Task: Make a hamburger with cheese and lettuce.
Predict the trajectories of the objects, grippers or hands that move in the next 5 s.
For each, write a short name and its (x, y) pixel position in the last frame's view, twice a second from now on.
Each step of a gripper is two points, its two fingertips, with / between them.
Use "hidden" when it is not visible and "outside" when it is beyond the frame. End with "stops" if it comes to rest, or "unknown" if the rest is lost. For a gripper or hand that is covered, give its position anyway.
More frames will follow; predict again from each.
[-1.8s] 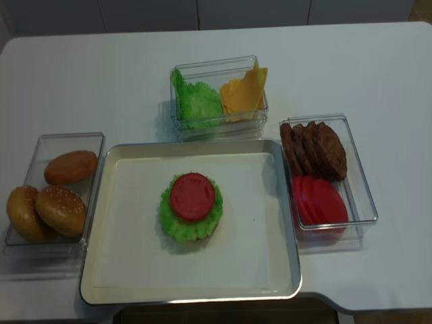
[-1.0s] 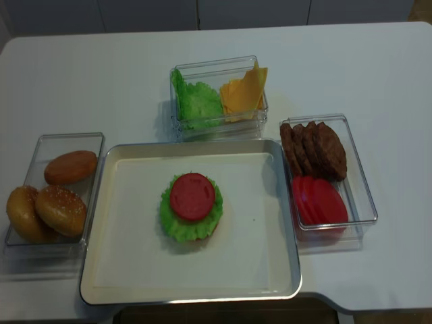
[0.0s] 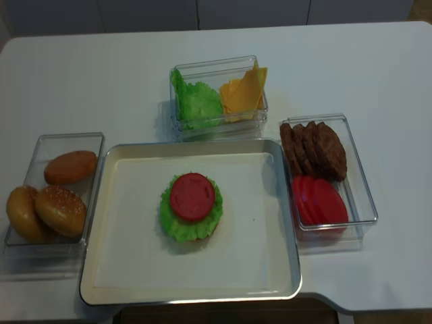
black robot gripper: outside outside outside outside outside outside (272, 135)/(302, 132) (271, 144)/(300, 142) (269, 149)/(298, 147) (269, 153)/(297, 151) (272, 153)/(295, 151)

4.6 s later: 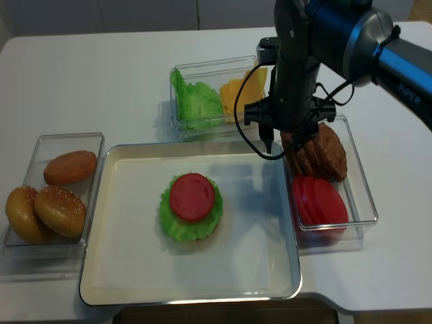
brown meat patty: (291, 151) (290, 151) (290, 152) (290, 152) (290, 151) (290, 148) (290, 142) (289, 129) (276, 130) (256, 141) (243, 158)
black robot gripper: (269, 153)/(297, 151) (273, 153)/(295, 151) (278, 153)/(292, 151) (282, 152)/(290, 151) (283, 149)/(291, 148) (284, 139)/(293, 138) (285, 132)/(294, 131) (285, 121)/(295, 120) (273, 123)/(283, 122) (254, 136)/(265, 135) (239, 153)/(250, 151)

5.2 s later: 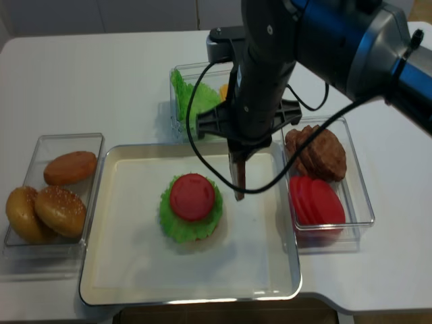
brown meat patty: (237, 169) (228, 172) (219, 175) (211, 181) (209, 175) (210, 168) (207, 166) (204, 164) (204, 171) (206, 172) (208, 170)
black robot gripper: (233, 162)/(244, 161) (224, 165)/(235, 163) (215, 168)/(226, 166) (207, 174)/(219, 172) (205, 167)/(216, 165) (206, 161)/(217, 159) (203, 157)/(214, 155) (200, 155)/(210, 153) (199, 161)/(211, 158) (201, 163)/(213, 159) (203, 161)/(214, 158)

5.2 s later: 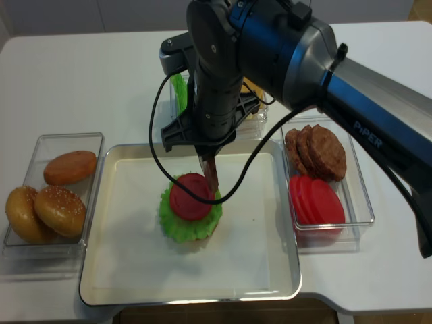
black robot gripper: (204, 161)/(215, 157) (204, 161)/(215, 157) (203, 165)/(213, 162) (203, 166)/(213, 163) (200, 168)/(211, 164) (200, 168)/(211, 164) (202, 164)/(213, 160) (205, 160)/(215, 157) (207, 162)/(217, 158) (209, 165)/(219, 160) (211, 167)/(221, 163)

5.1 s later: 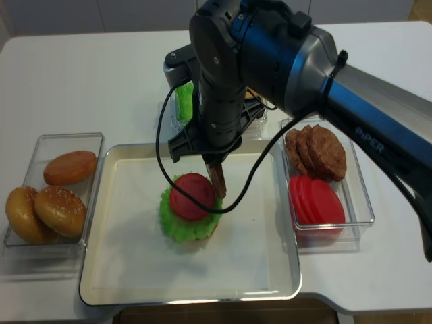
brown meat patty: (215, 175) (216, 174) (216, 174) (216, 173) (214, 173) (213, 174) (212, 175) (211, 174) (209, 179) (205, 184) (204, 185)
black robot gripper: (211, 168)/(221, 163) (212, 168)/(222, 163) (212, 167)/(222, 162) (211, 167)/(221, 162) (207, 168)/(218, 163) (205, 170)/(215, 164) (204, 169)/(214, 164) (202, 169)/(213, 164) (200, 172)/(210, 167) (194, 178)/(206, 173) (190, 181)/(204, 176)

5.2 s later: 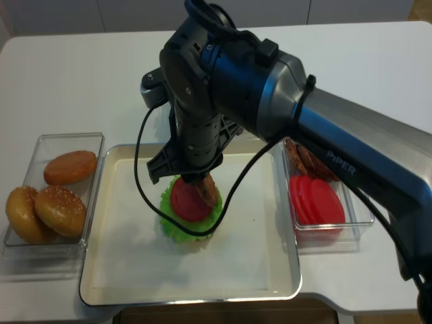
brown meat patty: (203, 186) (200, 186) (195, 193) (188, 206) stops
black robot gripper: (189, 183)/(204, 177) (186, 188)/(204, 181) (181, 195)/(203, 185) (176, 201)/(203, 189) (179, 178)/(206, 165) (228, 182)/(260, 161) (314, 219)/(351, 196) outside outside outside outside

